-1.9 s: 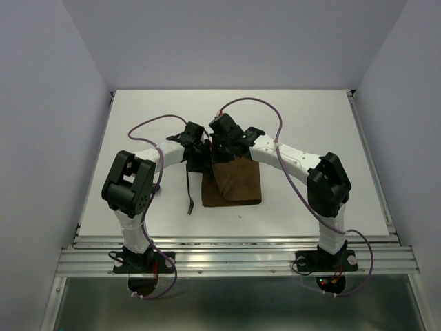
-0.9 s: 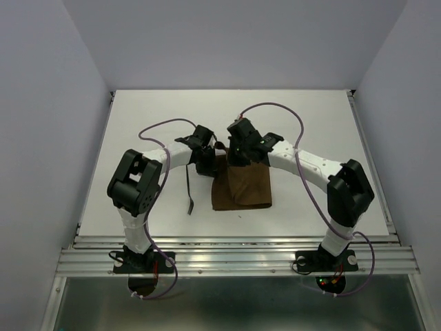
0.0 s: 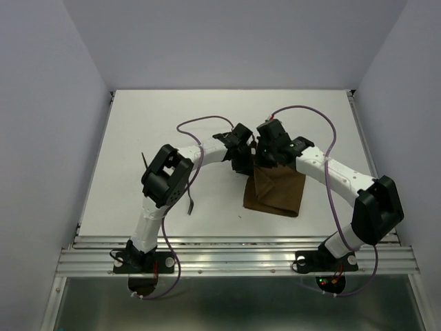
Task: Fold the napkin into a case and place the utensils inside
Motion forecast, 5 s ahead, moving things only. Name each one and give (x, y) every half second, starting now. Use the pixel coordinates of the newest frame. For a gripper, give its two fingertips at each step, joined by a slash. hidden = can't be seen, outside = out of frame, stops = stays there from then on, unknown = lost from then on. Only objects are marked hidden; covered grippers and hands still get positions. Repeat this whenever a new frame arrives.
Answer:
robot's left gripper: (250, 174)/(252, 173) (240, 174)/(244, 174) (235, 178)/(238, 177) (247, 175)/(247, 175) (248, 180)/(248, 180) (248, 180)/(248, 180) (248, 180)/(248, 180) (235, 176)/(236, 176) (230, 161)/(235, 160) (232, 166)/(248, 165) (242, 166)/(243, 166)
robot's right gripper: (255, 163)/(255, 163) (254, 165)/(254, 165) (252, 169)/(252, 169) (252, 169)/(252, 169) (259, 171)/(259, 171) (259, 172)/(259, 172) (249, 174)/(249, 174) (256, 163)/(268, 166) (267, 173)/(272, 175) (246, 184)/(262, 187) (244, 189)/(247, 190)

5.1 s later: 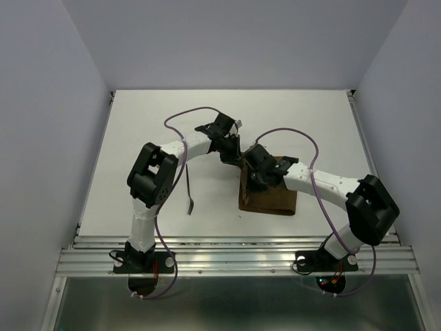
robot's left gripper: (243, 165)/(243, 165) (243, 169)/(243, 169) (233, 169)/(241, 168) (234, 153)/(238, 153) (233, 192)/(233, 192) (235, 184)/(235, 184) (246, 170)/(246, 170) (245, 165)/(245, 165) (243, 161)/(243, 161) (239, 156)/(239, 156) (238, 152)/(238, 152)
robot's right gripper: (245, 189)/(245, 189) (241, 190)/(241, 190) (230, 199)/(244, 196) (278, 189)/(280, 189) (288, 209)/(290, 209) (293, 198)/(295, 199) (295, 184)/(296, 185) (301, 165)/(301, 166) (301, 155)/(301, 155) (292, 164)/(292, 164) (294, 155)/(294, 155)

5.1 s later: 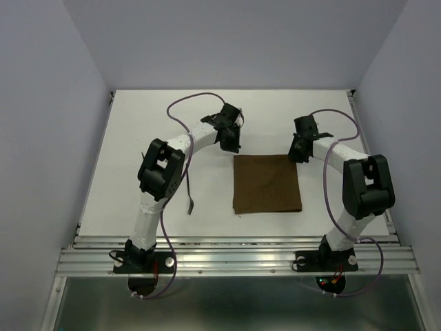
robot's left gripper: (238, 152)/(238, 152) (233, 154)/(233, 154) (209, 133)/(212, 132) (188, 148)/(197, 147) (189, 148)/(198, 146) (190, 148)/(198, 146) (190, 149)/(199, 147) (190, 151)/(199, 150) stops
robot's right gripper: (292, 159)/(293, 159) (286, 158)/(287, 158) (260, 147)/(269, 148) (225, 208)/(236, 200) (230, 208)/(237, 204) (232, 210)/(237, 206) (236, 205)/(236, 205) (241, 187)/(241, 187) (253, 168)/(253, 168) (269, 157)/(269, 157) (252, 164)/(261, 164)

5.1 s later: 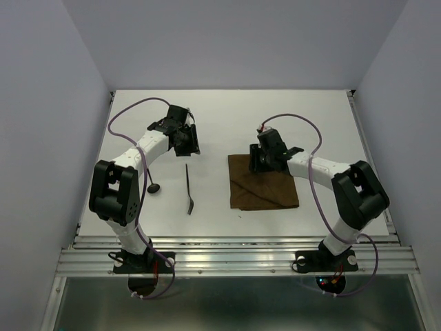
robot's left gripper: (191, 154)/(199, 152) (191, 154)/(199, 152) (191, 154)/(199, 152) (191, 155)/(199, 154) (190, 157)/(199, 155) (190, 157)/(199, 155) (190, 157)/(199, 155) (190, 157)/(199, 155) (191, 157)/(199, 156) (211, 157)/(219, 157) (233, 158)/(236, 158)
robot's right gripper: (250, 167)/(260, 166) (249, 172)/(257, 172) (255, 171)/(255, 171) (264, 159)/(264, 159) (281, 155)/(281, 155) (284, 156)/(284, 156) (284, 154)/(284, 154) (285, 151)/(285, 151) (285, 152)/(285, 152) (285, 147)/(293, 150) (291, 169)/(291, 169)

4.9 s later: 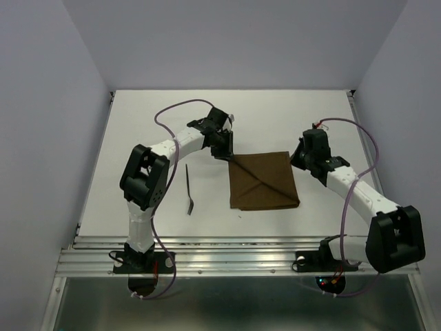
robot's left gripper: (231, 160)/(234, 159) (236, 159)/(239, 159) (237, 159)/(239, 158) (238, 156)/(241, 156) (252, 165)/(255, 166) (255, 170)/(258, 170) (256, 176)/(258, 176) (250, 165)/(253, 165) (238, 160)/(241, 161) (230, 149)/(233, 149) (228, 154)/(231, 154)
robot's right gripper: (291, 158)/(292, 158) (289, 182)/(289, 182) (291, 196)/(291, 196) (288, 181)/(288, 181) (283, 187)/(283, 187) (290, 182)/(290, 182) (290, 194)/(290, 194) (272, 173)/(272, 173) (267, 175)/(267, 175) (280, 174)/(280, 174) (285, 190)/(285, 190)

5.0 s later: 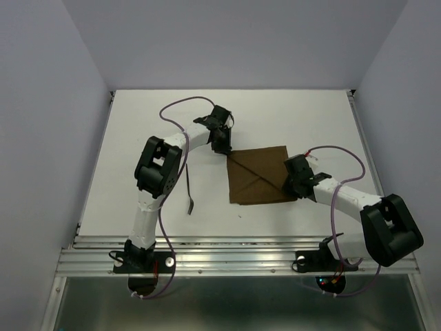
brown cloth napkin: (260, 176) (259, 175) (259, 175) (259, 175) (255, 174) (244, 176) stops
robot's left gripper: (228, 154)/(231, 154) (225, 149)/(228, 149) (220, 137)/(223, 137) (221, 138)/(225, 138) (222, 139)/(225, 138) (221, 138)/(225, 138) (223, 149)/(232, 150) (246, 190)/(260, 198) (251, 201)/(264, 211) stops
robot's right gripper: (285, 190)/(285, 190) (289, 179)/(289, 179) (293, 181)/(293, 181) (290, 190)/(290, 190) (285, 192)/(285, 192) (255, 205)/(255, 205) (277, 171)/(284, 176) (302, 173)/(313, 182) stops

